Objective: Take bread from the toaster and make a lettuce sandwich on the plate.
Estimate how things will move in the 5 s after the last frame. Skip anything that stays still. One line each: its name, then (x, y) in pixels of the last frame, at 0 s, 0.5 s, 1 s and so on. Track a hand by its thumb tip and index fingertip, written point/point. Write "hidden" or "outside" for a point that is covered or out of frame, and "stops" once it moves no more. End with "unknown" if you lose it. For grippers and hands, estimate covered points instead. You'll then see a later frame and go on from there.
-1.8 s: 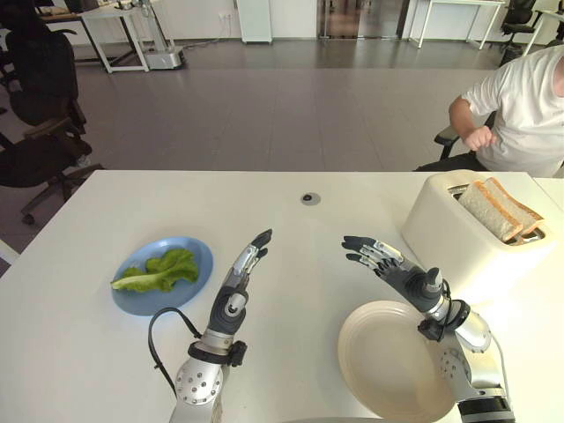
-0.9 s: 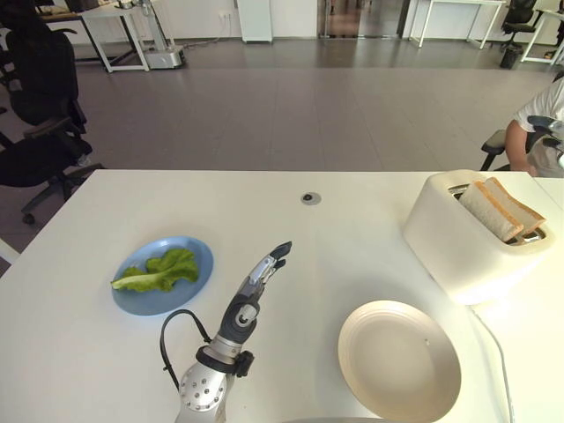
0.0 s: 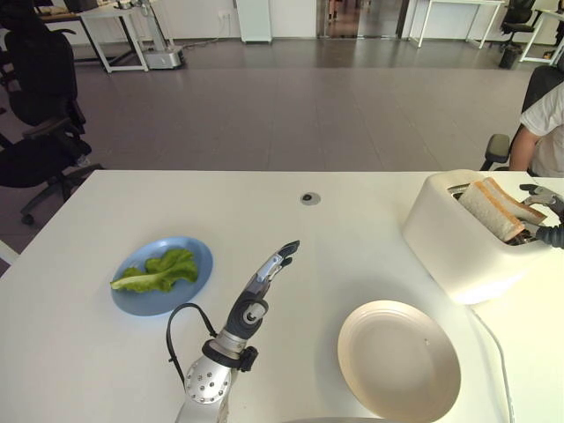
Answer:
slice of bread: (510, 212) (520, 174) (439, 352) (400, 371) stops
green lettuce leaf: (162, 271) (162, 271) (162, 271) (162, 271) (162, 271) (161, 270) (160, 270) (176, 276) (245, 289) (309, 306) (358, 339)
left robot hand: (252, 315)/(299, 241) (247, 322)/(293, 236) (286, 366)/(331, 241) (216, 290)/(232, 234) (167, 308)/(141, 269) (153, 299)/(137, 270) (141, 292)/(134, 271) (151, 292)/(150, 273) (212, 291)/(215, 275) (271, 296)/(278, 282) (323, 325)/(331, 308)
right robot hand: (522, 225)/(523, 202) (558, 158)/(553, 139) (455, 332)/(435, 324) (416, 330)/(375, 300) (425, 293)/(368, 279) (416, 300)/(361, 285) (408, 306)/(356, 290) (407, 306)/(355, 290) (409, 299)/(358, 283) (411, 291)/(361, 275) (414, 281)/(365, 263)

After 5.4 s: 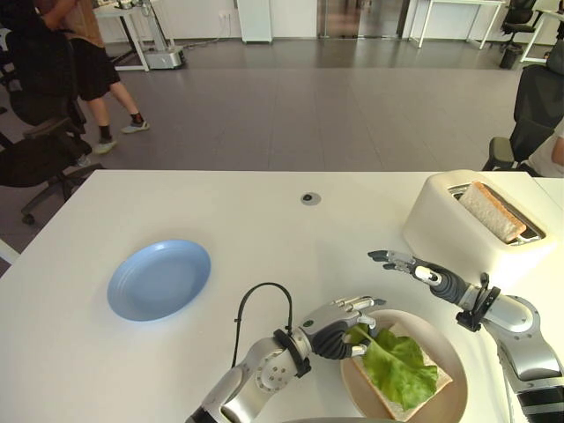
slice of bread: (492, 218) (492, 218) (492, 218) (492, 218) (494, 210) (499, 197) (464, 243) (412, 362) (406, 367) (410, 371) (402, 368)
green lettuce leaf: (397, 366) (405, 366) (412, 366) (408, 363) (407, 363) (407, 363) (407, 363) (407, 364) (406, 365) (411, 366) (402, 365)
left robot hand: (365, 349)/(374, 330) (376, 350)/(384, 329) (386, 355)/(394, 325) (386, 365)/(397, 300) (366, 342)/(380, 273) (355, 332)/(369, 264) (352, 371)/(385, 269) (379, 417)/(412, 332) (380, 420)/(421, 359) (369, 421)/(412, 375) (351, 421)/(399, 371)
right robot hand: (416, 272)/(368, 254) (412, 275)/(365, 257) (415, 271)/(369, 249) (467, 227)/(440, 185) (516, 193)/(529, 152) (510, 200)/(524, 176) (494, 228)/(483, 199) (420, 333)/(397, 313) (414, 336)/(391, 315) (412, 297)/(372, 286) (488, 345)/(468, 330)

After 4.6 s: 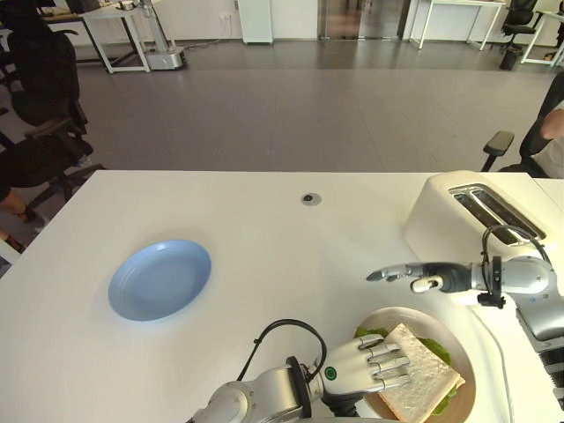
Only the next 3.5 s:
slice of bread: (413, 375) (400, 372) (397, 367) (364, 321) (331, 275) (320, 259) stops
slice of bread: (411, 373) (399, 367) (392, 363) (358, 316) (324, 270) (313, 255) stops
green lettuce leaf: (412, 367) (399, 364) (395, 359) (363, 313) (331, 267) (320, 251) stops
beige plate: (413, 369) (400, 368) (399, 365) (365, 319) (332, 273) (321, 257) stops
left robot hand: (366, 421)/(410, 380) (345, 421)/(391, 371) (315, 419)/(326, 407) (313, 382)/(320, 368) (310, 346)/(314, 328) (291, 329)/(307, 296) (262, 322)/(300, 269) (234, 314)/(292, 242)
right robot hand: (412, 286)/(367, 278) (507, 365)/(494, 349) (484, 416)/(467, 417) (433, 367)/(409, 354) (383, 318)/(351, 292) (401, 286)/(352, 253) (454, 263)/(382, 227) (507, 240)/(413, 200)

